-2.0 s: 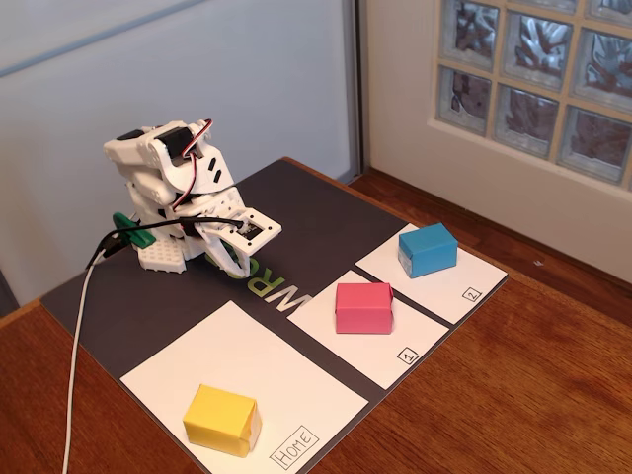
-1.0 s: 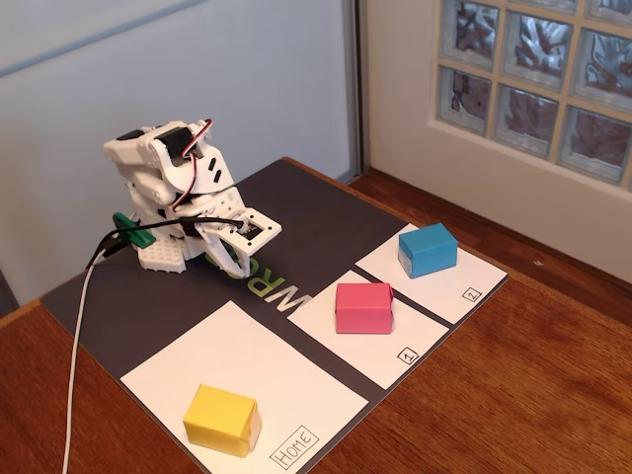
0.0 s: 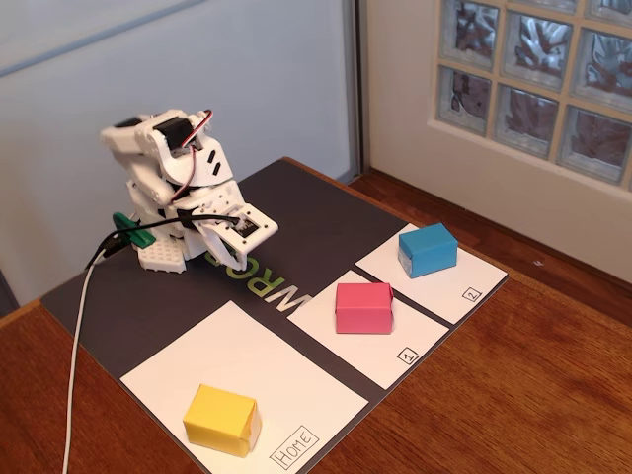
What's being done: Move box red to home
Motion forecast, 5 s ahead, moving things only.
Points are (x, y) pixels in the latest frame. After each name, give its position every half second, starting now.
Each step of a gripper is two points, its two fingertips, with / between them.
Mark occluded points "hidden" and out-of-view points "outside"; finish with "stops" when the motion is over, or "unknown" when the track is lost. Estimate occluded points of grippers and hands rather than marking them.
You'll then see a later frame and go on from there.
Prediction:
gripper: (242, 271)/(242, 271) (259, 271)/(259, 271) (299, 293)/(299, 293) (338, 278)/(338, 278) (356, 279)/(356, 280) (361, 277)/(361, 277) (363, 269)/(360, 326) (369, 257)/(367, 313) (362, 267)/(360, 320) (360, 288)/(357, 342) (362, 299)/(361, 335)

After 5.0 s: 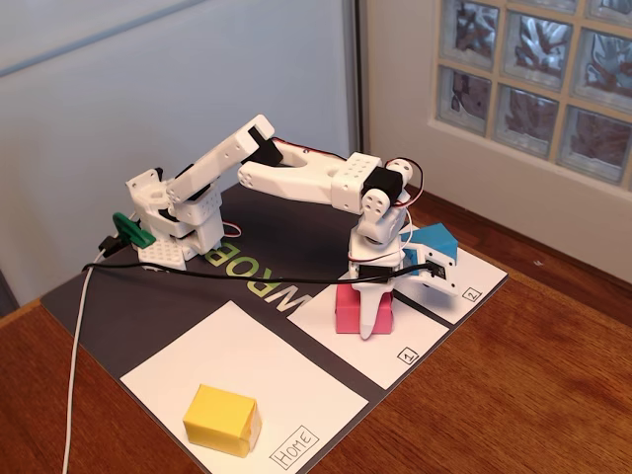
red box: (364, 308) (374, 299) (379, 271) (328, 251) (275, 264) (247, 294) (219, 324) (228, 336) (237, 349) (240, 354) (240, 354)
gripper: (362, 299)/(361, 335) (362, 299)/(361, 324) (382, 271)/(382, 293) (330, 253)/(325, 274) (273, 264)/(263, 286) (248, 299)/(234, 323) (234, 321)/(214, 345) (248, 343)/(230, 368) (253, 346)/(235, 374) (254, 341)/(231, 376) (250, 298)/(229, 327)

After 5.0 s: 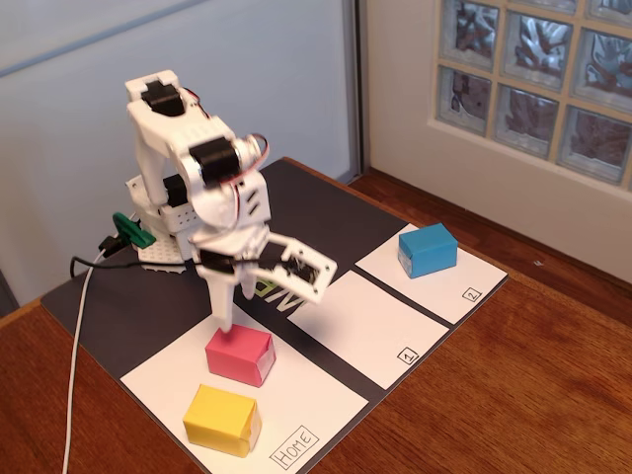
gripper: (250, 298)/(229, 327) (247, 244)/(236, 258) (249, 213)/(249, 213) (237, 238)/(237, 238) (238, 262)/(237, 262) (239, 272)/(239, 272) (241, 279)/(241, 279) stops

